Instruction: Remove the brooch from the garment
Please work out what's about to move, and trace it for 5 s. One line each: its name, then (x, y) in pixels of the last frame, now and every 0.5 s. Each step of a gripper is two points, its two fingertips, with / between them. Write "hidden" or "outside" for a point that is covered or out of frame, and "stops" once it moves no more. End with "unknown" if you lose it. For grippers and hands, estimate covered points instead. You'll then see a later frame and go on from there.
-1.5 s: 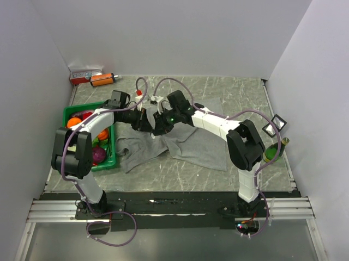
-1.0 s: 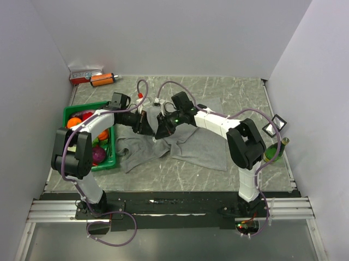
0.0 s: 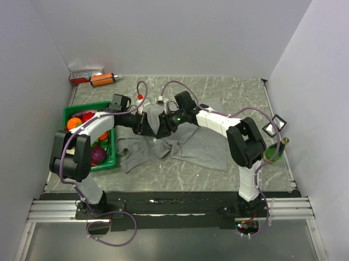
round white brooch: (155, 140) (155, 148) (155, 156) (155, 160) (155, 160) (159, 160) (165, 161) stops
robot's left gripper: (156, 136)/(156, 136) (153, 146)/(153, 146) (154, 156)/(154, 156) (154, 156)/(154, 156) (151, 152)/(153, 151) (157, 155)/(158, 155) (161, 158)/(162, 158) stops
robot's right gripper: (156, 137)/(159, 134) (167, 136)/(170, 131) (161, 152)/(162, 150) (158, 155)/(161, 151) (160, 156)/(163, 153) (163, 155)/(165, 151) (166, 152)/(169, 148) (168, 150)/(172, 145) (165, 156)/(169, 150) (162, 159)/(166, 152) (160, 161)/(165, 153)

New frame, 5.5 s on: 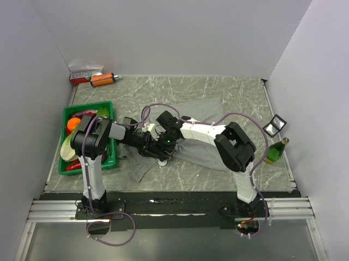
robot's left gripper: (159, 157)/(160, 156) (159, 157)/(160, 156) (159, 157)/(160, 156) (159, 156)/(159, 155) (158, 156)/(159, 155) (158, 156)/(159, 155) (158, 155)/(158, 154) (157, 154)/(158, 154) (153, 152)/(155, 150) (155, 150)/(157, 150) (155, 155)/(157, 155)
robot's right gripper: (161, 161)/(164, 153) (161, 161)/(164, 153) (161, 162)/(164, 153) (161, 162)/(164, 153) (157, 160)/(161, 153) (159, 159)/(162, 153) (159, 161)/(162, 154) (160, 162)/(162, 154) (172, 149)/(176, 142) (176, 153)/(179, 149) (179, 151)/(184, 146)

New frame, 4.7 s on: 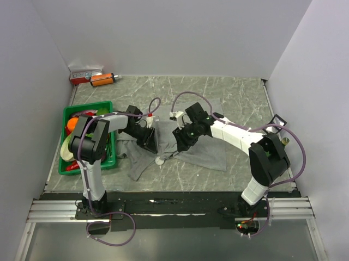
round white brooch: (160, 160) (160, 161) (160, 162) (162, 162) (163, 162) (164, 162) (166, 163) (169, 155) (172, 152) stops
robot's left gripper: (155, 152)/(157, 152) (155, 154)/(157, 154) (155, 157)/(156, 157) (158, 158)/(159, 158) (160, 158)/(161, 158) (161, 159)/(162, 160) (164, 161)/(164, 161) (165, 152)/(165, 152) (169, 150)/(169, 150) (170, 148)/(170, 148) (170, 147)/(170, 147)
robot's right gripper: (178, 151)/(182, 146) (179, 151)/(184, 146) (179, 151)/(185, 145) (180, 150)/(185, 145) (180, 150)/(185, 145) (181, 152)/(186, 147) (181, 153)/(186, 147) (178, 139)/(182, 136) (175, 149)/(177, 149) (175, 148)/(178, 148) (175, 148)/(175, 149)

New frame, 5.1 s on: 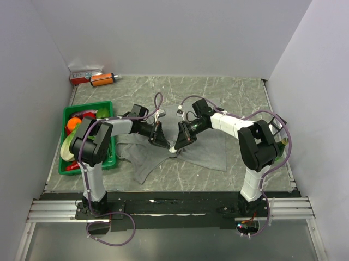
round white brooch: (173, 150) (172, 150) (171, 152) (170, 152) (173, 143) stops
robot's left gripper: (170, 147)/(170, 147) (170, 147)/(170, 147) (169, 148)/(170, 147) (167, 153)/(167, 152) (166, 131)/(167, 132) (169, 138)/(170, 138) (171, 139)/(171, 139) (172, 140)/(172, 140) (173, 141)/(173, 141) (172, 140)/(173, 140) (163, 122)/(165, 124)
robot's right gripper: (175, 148)/(175, 148) (173, 148)/(173, 148) (173, 149)/(173, 149) (171, 150)/(171, 150) (175, 142)/(175, 142) (175, 141)/(175, 141) (174, 140)/(174, 140) (174, 141)/(174, 141) (174, 142)/(174, 142) (173, 142)/(173, 142) (177, 143)/(177, 143)

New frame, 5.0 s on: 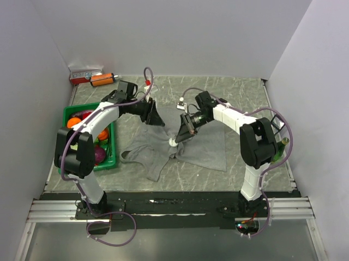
round white brooch: (173, 142) (194, 155) hidden hidden hidden hidden hidden hidden (183, 81) (182, 69) (177, 91)
grey garment: (184, 139) (185, 139) (191, 137) (191, 130) (189, 114) (189, 111) (189, 113) (191, 116) (185, 118) (185, 121) (185, 124)
robot's left gripper: (163, 122)/(165, 125) (173, 128)/(176, 132) (176, 121)/(180, 124) (163, 111)/(167, 114) (161, 104)/(166, 108) (170, 90)/(179, 97) (193, 98)/(194, 100) (185, 97)/(185, 97) (184, 101)/(184, 101) (182, 106)/(183, 108) (160, 83)/(164, 92)
robot's right gripper: (176, 142)/(176, 142) (197, 154)/(197, 154) (207, 119)/(207, 119) (186, 104)/(186, 104) (196, 72)/(196, 72) (194, 79)/(194, 79) (192, 82)/(192, 82) (194, 82)/(194, 82) (185, 86)/(185, 86) (184, 68)/(184, 68) (181, 93)/(181, 93)

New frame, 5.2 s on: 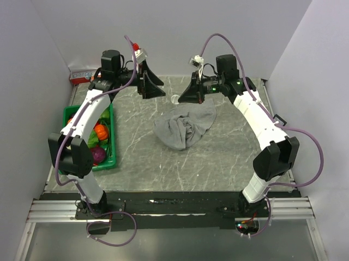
round white brooch: (176, 99) (174, 103) (173, 102) (174, 99) (175, 99) (175, 104) (175, 109) (175, 109) stops
robot's left gripper: (163, 84)/(165, 93) (174, 91)/(173, 98) (175, 94)/(174, 98) (175, 96)/(175, 99) (176, 96)/(176, 102) (163, 97)/(163, 103) (170, 100)/(169, 105) (173, 102)/(172, 105) (174, 103)/(174, 106) stops
robot's right gripper: (178, 100)/(178, 100) (176, 103)/(176, 103) (176, 101)/(176, 101) (176, 99)/(176, 99) (176, 99)/(176, 99) (179, 107)/(179, 107) (177, 110)/(177, 110) (177, 109)/(177, 109) stops

